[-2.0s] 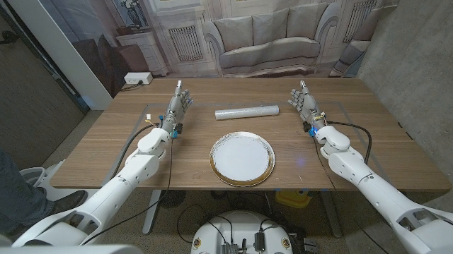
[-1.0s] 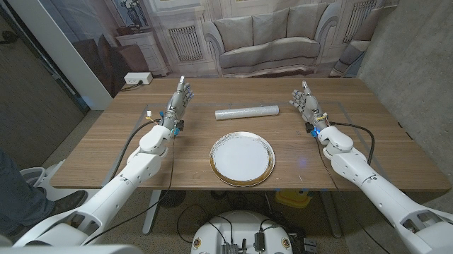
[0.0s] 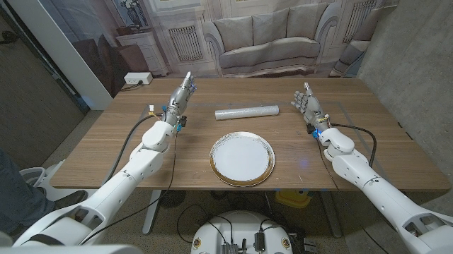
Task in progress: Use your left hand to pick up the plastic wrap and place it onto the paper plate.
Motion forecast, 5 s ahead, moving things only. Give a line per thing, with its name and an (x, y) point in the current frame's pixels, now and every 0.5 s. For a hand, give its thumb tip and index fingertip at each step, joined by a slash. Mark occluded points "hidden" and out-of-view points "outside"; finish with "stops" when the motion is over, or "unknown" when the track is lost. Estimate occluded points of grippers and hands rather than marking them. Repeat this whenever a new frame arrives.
left robot hand: (189, 72)/(192, 77) (191, 68)/(194, 72) (194, 65)/(194, 67) (199, 64)/(195, 62) (205, 65)/(199, 60) (211, 65)/(203, 58) (217, 66)/(207, 57) (223, 66)/(210, 56) (227, 67)/(213, 56) (231, 68)/(217, 56) (235, 71)/(221, 57)

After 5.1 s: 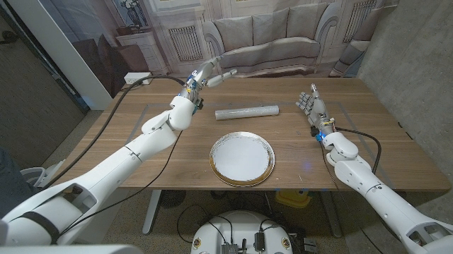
left robot hand: (236, 71)/(222, 57) (239, 73)/(224, 59) (241, 77)/(227, 60) (242, 80)/(230, 62) (243, 84)/(233, 65) (245, 88)/(235, 69) (246, 91)/(237, 73) (247, 93)/(238, 76) (248, 95)/(240, 78) (249, 96)/(241, 80) (250, 99)/(242, 83)

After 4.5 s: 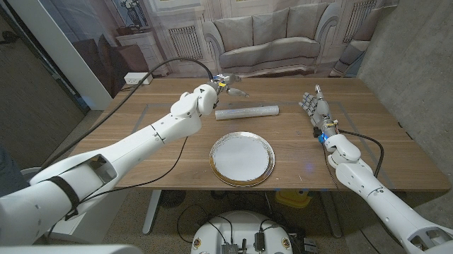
left robot hand: (249, 96)/(241, 80) (250, 99)/(242, 83) (250, 103)/(243, 86) (251, 107)/(245, 88) (251, 111)/(246, 92) (252, 113)/(246, 95) (252, 115)/(247, 97) (252, 116)/(247, 98) (253, 118)/(248, 99) stops

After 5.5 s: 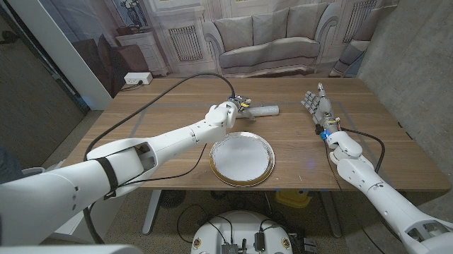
left robot hand: (255, 121)/(251, 102) (253, 121)/(251, 102) (252, 121)/(251, 103) (251, 120)/(252, 104) (249, 120)/(251, 105) (248, 121)/(249, 106) (247, 122)/(248, 107) (245, 121)/(247, 106) (244, 120)/(246, 106) (242, 118)/(244, 105) (241, 118)/(243, 104)

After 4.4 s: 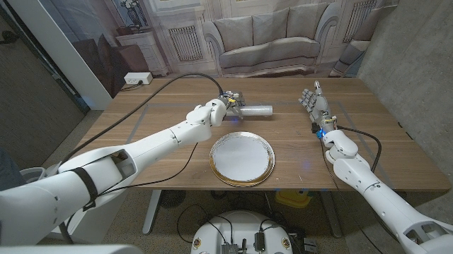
plastic wrap roll: (240, 111) (239, 110) (239, 109) (237, 109) (237, 109) (237, 111) (238, 112) (240, 114) (242, 116) (244, 119) (246, 123)
left robot hand: (242, 119)/(244, 105) (241, 118)/(244, 104) (239, 117)/(243, 104) (238, 117)/(242, 104) (237, 118)/(241, 104) (237, 119)/(241, 105) (238, 121)/(242, 107) (239, 123)/(244, 108) (241, 125)/(246, 110) (242, 128)/(247, 113) (243, 132)/(249, 117)

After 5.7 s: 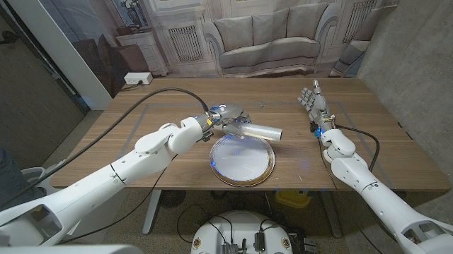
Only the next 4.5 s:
plastic wrap roll: (248, 129) (248, 134) (247, 137) (246, 140) (246, 143) (248, 147) (248, 149) (249, 150) stops
left robot hand: (243, 138)/(250, 123) (243, 142)/(250, 127) (242, 146)/(249, 131) (241, 149)/(248, 133) (241, 152)/(248, 137) (242, 155)/(250, 141) (242, 156)/(250, 142) (242, 157)/(251, 143) stops

